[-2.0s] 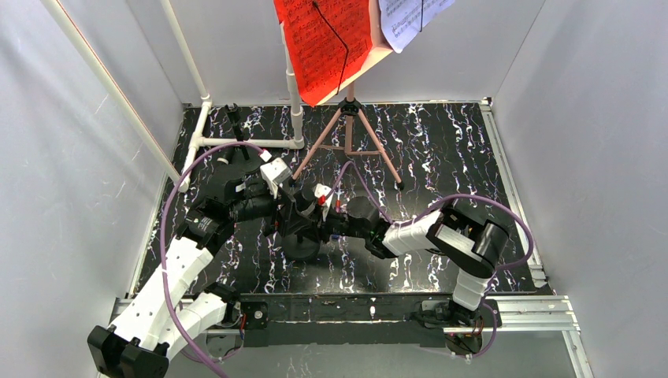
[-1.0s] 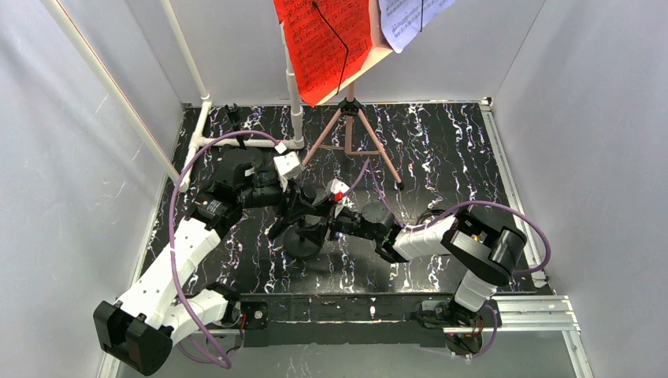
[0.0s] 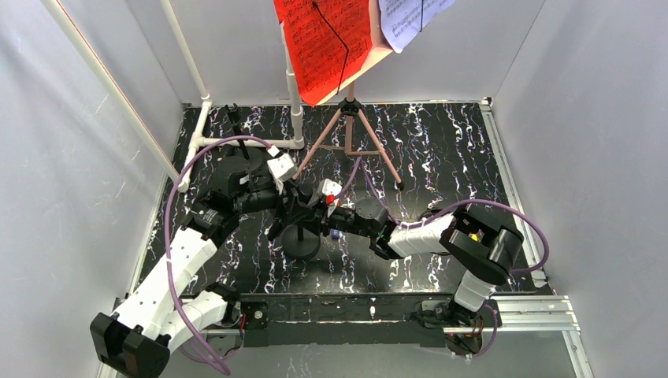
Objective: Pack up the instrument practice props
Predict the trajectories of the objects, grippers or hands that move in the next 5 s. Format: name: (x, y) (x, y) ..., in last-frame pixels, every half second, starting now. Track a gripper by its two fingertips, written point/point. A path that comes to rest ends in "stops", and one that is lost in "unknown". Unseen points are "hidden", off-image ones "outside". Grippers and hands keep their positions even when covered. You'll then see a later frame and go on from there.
black microphone: (291, 214) (290, 215) (289, 215) (287, 215) (285, 214) (285, 212) (286, 207) (285, 191) (271, 175) (256, 164) (228, 188)
robot's left gripper: (306, 195)/(314, 209) (303, 198)/(312, 213) (305, 201)/(311, 212) (304, 202)/(310, 212) (303, 201)/(309, 210) (301, 199)/(308, 208) (302, 192)/(309, 202) (301, 185)/(308, 195) (295, 156)/(301, 174) (269, 143)/(281, 153) (237, 165)/(251, 168)
robot's right gripper: (294, 218)/(297, 211) (294, 218)/(297, 211) (289, 222)/(293, 211) (287, 222)/(289, 214) (285, 222)/(287, 215) stops

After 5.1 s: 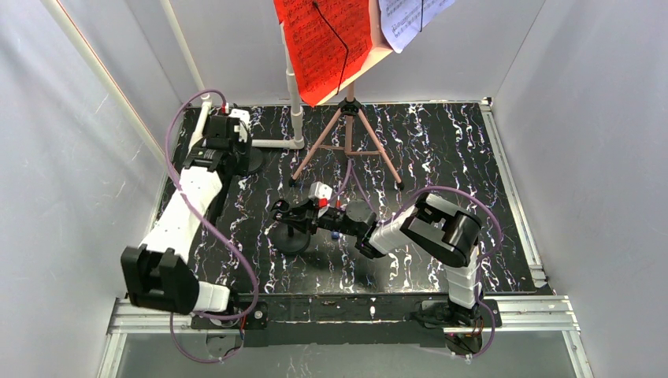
black microphone: (220, 195) (214, 186) (214, 184) (215, 183) (215, 183) hidden hidden (215, 183) stops
robot's left gripper: (227, 165)/(240, 166) (209, 145)/(221, 146) (204, 149)/(216, 151) (201, 150)/(217, 151) (203, 155)/(220, 153) (224, 163)/(245, 160) (251, 182)/(273, 184) (263, 202)/(285, 205) (270, 208)/(291, 210) (277, 209)/(296, 201) (287, 209)/(298, 202)
robot's right gripper: (283, 218)/(285, 211) (286, 217)/(288, 210) (287, 217)/(289, 210) (287, 217)/(289, 210) (287, 218)/(289, 210) (285, 217)/(288, 210) (302, 238)/(309, 224) (312, 232)/(326, 209) (347, 214)/(368, 189) (372, 221)/(396, 198) (389, 218)/(415, 194)

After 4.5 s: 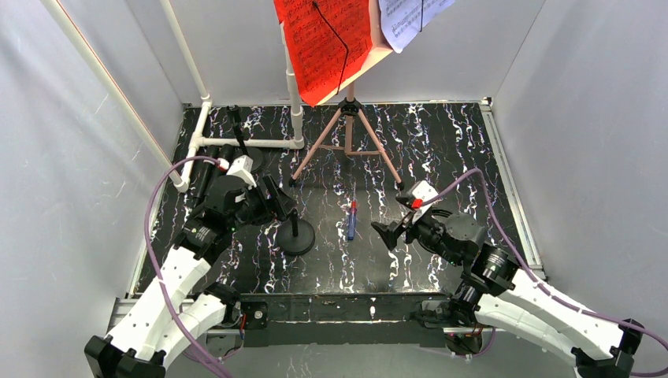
black round-base microphone stand: (293, 229) (293, 229) (281, 219) (253, 196) (236, 180) stops
white sheet of music: (411, 18) (411, 18) (411, 18) (411, 18) (411, 18) (411, 18) (411, 18) (411, 18) (411, 18) (413, 18) (425, 21)
robot's left gripper: (277, 209)/(296, 201) (287, 209)/(298, 202) (267, 192)/(278, 185) (234, 164)/(241, 156) (223, 152)/(230, 144) (221, 150)/(229, 143) (204, 148)/(224, 134) (212, 147)/(239, 138) (240, 154)/(269, 156) (246, 153)/(274, 158) (248, 154)/(276, 159)
robot's right gripper: (373, 222)/(397, 198) (389, 218)/(415, 194) (407, 220)/(435, 198) (407, 221)/(436, 200) (407, 221)/(435, 200) (405, 221)/(434, 200) (395, 225)/(421, 204) (374, 225)/(401, 207) (381, 169)/(408, 161) (364, 140)/(376, 134) (370, 144)/(373, 142)

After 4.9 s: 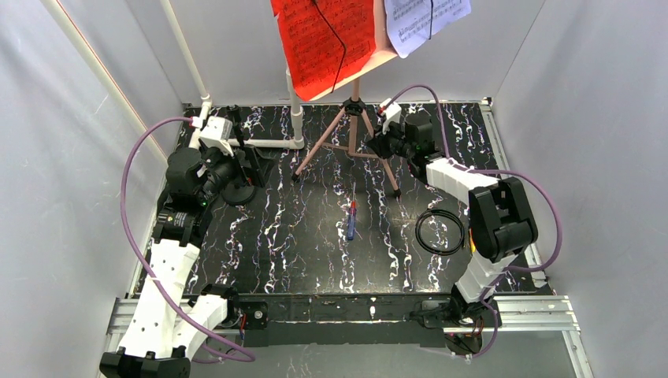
pink tripod music stand: (355, 86) (368, 96) (372, 99) (376, 102) stops
red sheet of music: (326, 41) (336, 50) (339, 52) (343, 55) stops
white sheet of music: (422, 20) (445, 30) (453, 34) (460, 38) stops
robot's left gripper: (248, 154)/(276, 159) (249, 155)/(277, 160) (251, 155)/(278, 162) (253, 141)/(279, 150) (264, 112)/(285, 124) (280, 91)/(301, 102) (297, 78)/(319, 87) (300, 75)/(316, 83) (302, 77)/(309, 80) (300, 77)/(306, 80) (302, 78)/(304, 79)
robot's right gripper: (368, 142)/(372, 140) (379, 160)/(382, 158) (384, 174)/(391, 170) (393, 172)/(413, 163) (401, 149)/(422, 133) (388, 121)/(404, 101) (369, 85)/(380, 67) (345, 77)/(352, 67) (350, 70)/(351, 69) stops

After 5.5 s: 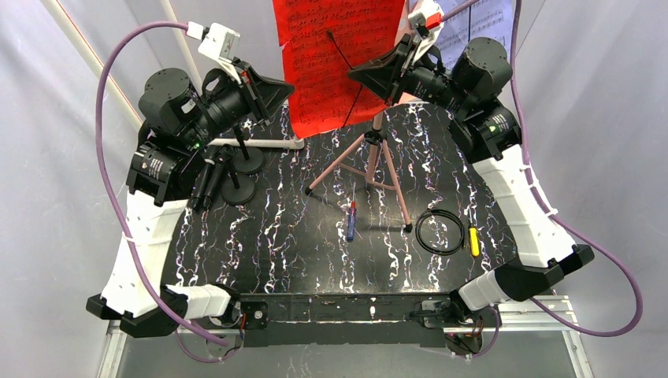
red sheet of music: (337, 62) (334, 63) (328, 64) (321, 66) (323, 65) (323, 65) (322, 65) (314, 67) (295, 73) (264, 105) (238, 163)
robot's left gripper: (294, 86)/(294, 86) (288, 80)/(300, 86) (298, 86)/(298, 86) (285, 91)/(288, 92) (285, 84)/(290, 86) (278, 85)/(278, 85) (282, 82)/(286, 83) (278, 83)/(278, 83) (264, 90)/(264, 90) (210, 116)/(210, 116) (201, 160)/(201, 160)

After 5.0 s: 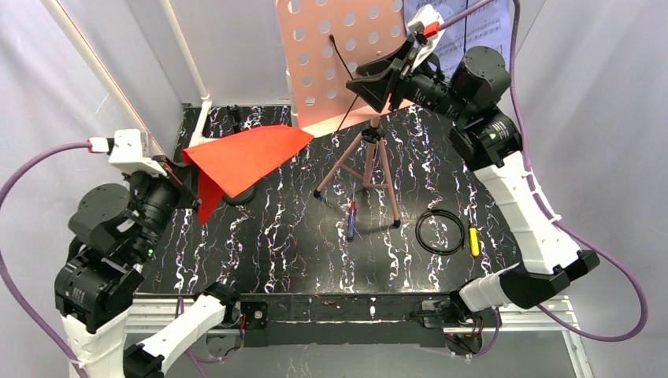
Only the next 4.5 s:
red sheet of music: (238, 164) (254, 194) (251, 227) (240, 235) (217, 245) (213, 240) (209, 235) (218, 237) stops
robot's left gripper: (202, 160)/(202, 160) (229, 202)/(229, 202) (241, 230)/(241, 230) (230, 249)/(230, 249) (221, 258)/(221, 258) (213, 257)/(213, 257) (201, 256)/(204, 249) (189, 261)/(202, 232) (193, 224)/(218, 203) (223, 186)/(253, 184)
robot's right gripper: (348, 82)/(359, 69) (365, 98)/(389, 68) (394, 130)/(423, 100) (412, 167)/(443, 140) (421, 182)/(453, 157) (424, 186)/(455, 160) (424, 187)/(455, 161) (419, 186)/(450, 162) (402, 189)/(432, 172) (411, 156)/(446, 142)

